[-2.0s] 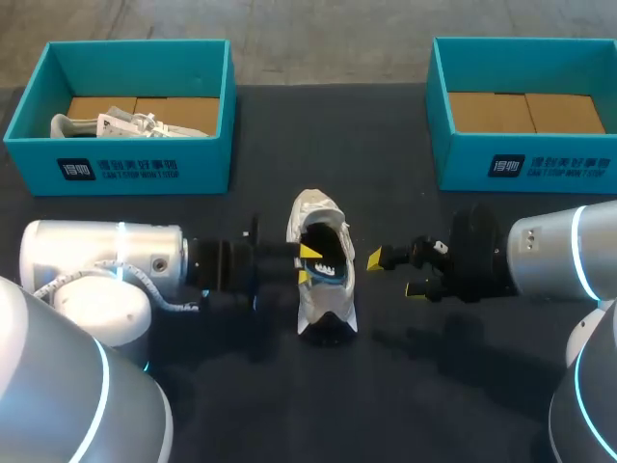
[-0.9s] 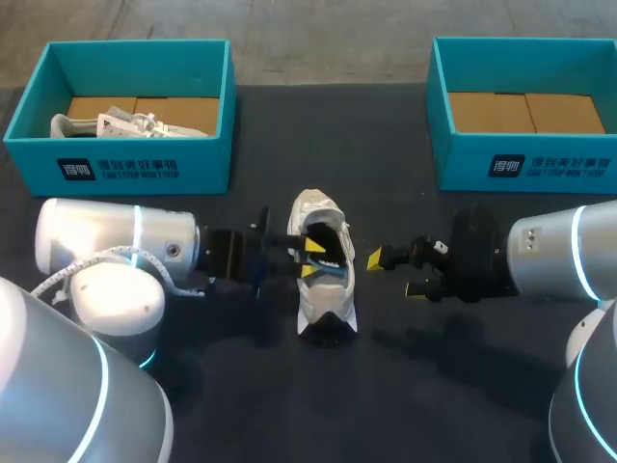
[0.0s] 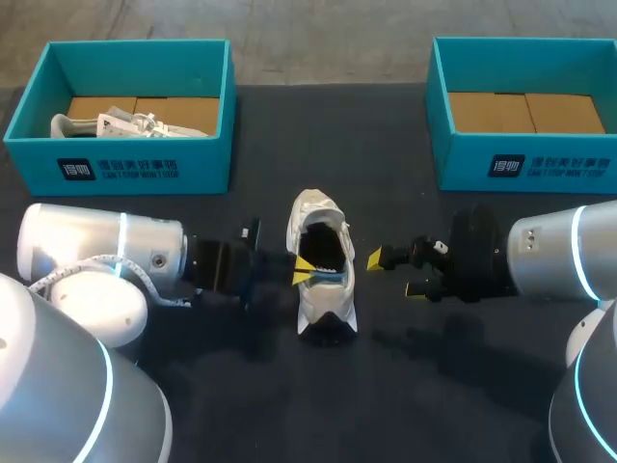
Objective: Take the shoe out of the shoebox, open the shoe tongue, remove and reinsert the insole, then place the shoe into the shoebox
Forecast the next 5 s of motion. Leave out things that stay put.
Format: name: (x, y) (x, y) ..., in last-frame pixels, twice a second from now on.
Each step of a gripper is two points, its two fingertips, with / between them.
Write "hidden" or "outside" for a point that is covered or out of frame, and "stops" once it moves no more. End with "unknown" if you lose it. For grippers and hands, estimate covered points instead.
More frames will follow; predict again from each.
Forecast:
robot's left gripper: (313, 270)/(313, 271) (314, 265)/(313, 267) (313, 268)/(312, 275) (312, 274)/(312, 274) (301, 258)/(301, 258) (304, 259)/(303, 259) (305, 249)/(304, 249) (310, 246)/(309, 247) (310, 250)/(310, 250) (315, 252)/(314, 253) (315, 253)/(314, 253)
robot's right gripper: (370, 266)/(405, 289) (370, 266)/(405, 289) (370, 266)/(405, 289) (370, 266)/(405, 289) (370, 266)/(405, 289) (370, 266)/(405, 289) (405, 246)/(442, 269) (416, 240)/(455, 262) (432, 235)/(471, 257) (446, 233)/(485, 255) (451, 233)/(489, 256)

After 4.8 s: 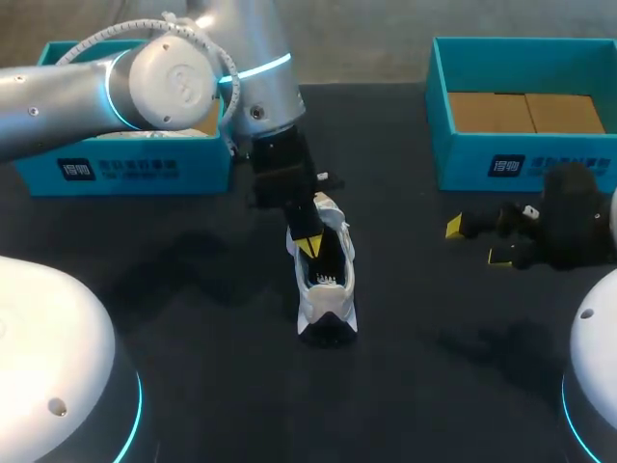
robot's left gripper: (315, 253)/(314, 253) (315, 253)/(314, 253) (314, 253)/(314, 253) (314, 253)/(314, 253) (313, 255)/(312, 255) (315, 270)/(314, 270) (318, 278)/(317, 278) (321, 285)/(320, 285) (320, 290)/(319, 290) (325, 296)/(325, 296) (326, 297)/(325, 298)
robot's right gripper: (450, 233)/(488, 256) (462, 225)/(500, 250) (483, 189)/(524, 214) (496, 173)/(539, 195) stops

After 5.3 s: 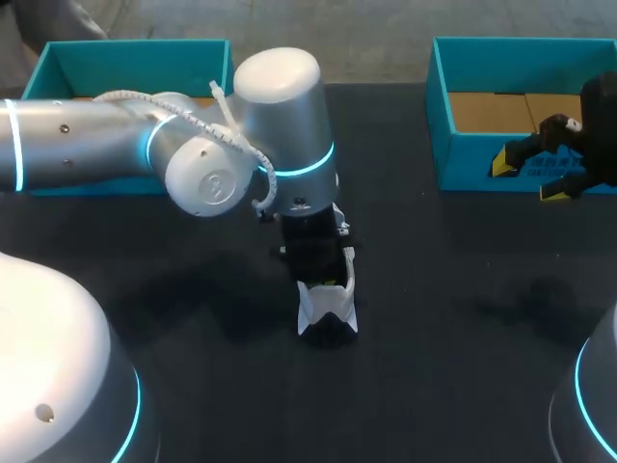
robot's left gripper: (325, 288)/(324, 288) (323, 295)/(323, 295) (324, 277)/(323, 277) (317, 248)/(316, 248) (337, 246)/(307, 248) (348, 243)/(298, 248) (347, 229)/(295, 235) (344, 205)/(292, 211) (333, 205)/(311, 206) (329, 226)/(309, 228) (330, 231)/(311, 232)

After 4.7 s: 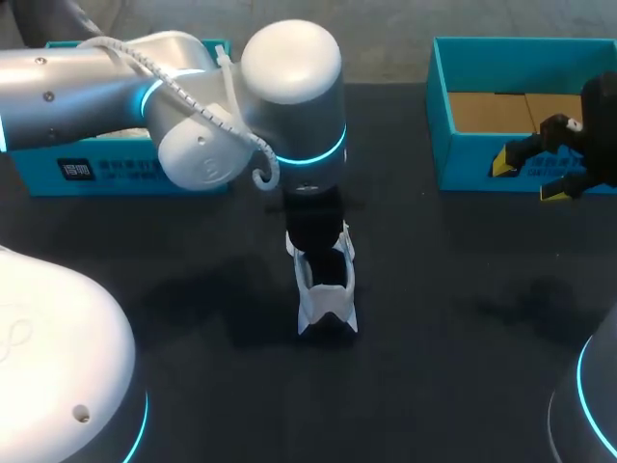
robot's left gripper: (329, 234)/(308, 236) (330, 220)/(311, 222) (327, 241)/(309, 242) (327, 226)/(309, 228) (325, 222)/(298, 228) (337, 220)/(286, 230) (336, 221)/(285, 236) (329, 232)/(288, 266) (314, 247)/(296, 299) (325, 269)/(314, 319) (330, 278)/(325, 329)

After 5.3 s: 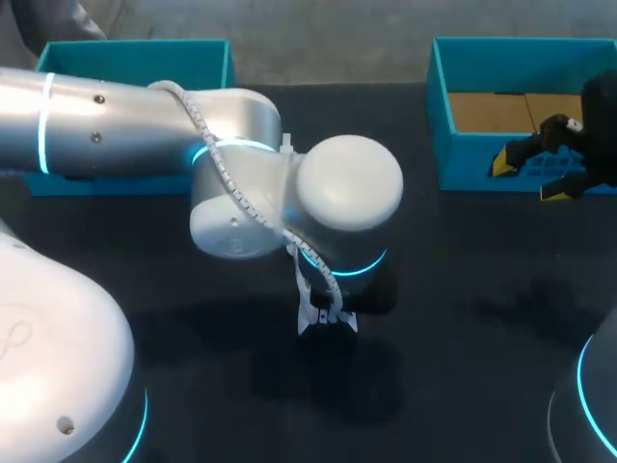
white sneaker: (323, 266) (323, 266) (323, 259) (317, 254) (313, 213) (314, 174) (308, 147) (291, 138) (273, 128) (211, 107) (149, 85)
robot's left gripper: (332, 289)/(329, 340) (327, 293)/(326, 342) (326, 311)/(326, 326) (321, 316)/(322, 326) (322, 282)/(323, 292) (321, 241)/(321, 251) (323, 225)/(323, 235) (320, 225)/(320, 236) (274, 197)/(274, 206) (196, 161)/(195, 169) (132, 137)/(130, 145)

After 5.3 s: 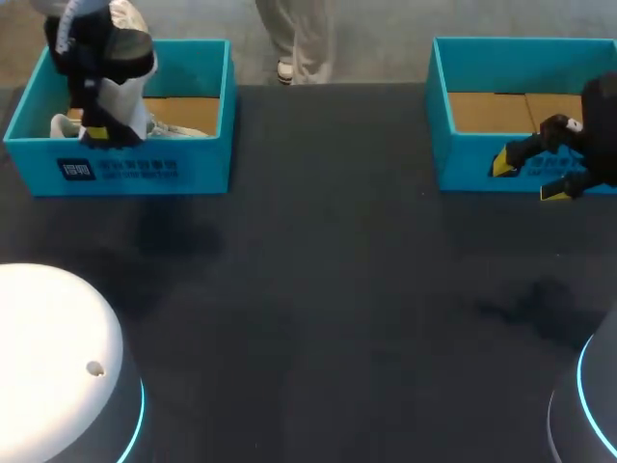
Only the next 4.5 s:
white sneaker: (116, 73) (85, 59) (59, 39) (57, 30) (63, 24) (71, 23) (79, 29) (86, 37) (92, 46) (94, 53)
robot's left gripper: (103, 128)/(101, 136) (71, 111)/(69, 118) (47, 91)/(46, 97) (60, 78)/(59, 84) (62, 72)/(62, 77) (63, 71)/(62, 77) (46, 65)/(41, 70) (23, 59)/(14, 62) (17, 54)/(6, 55) (11, 57)/(0, 56)

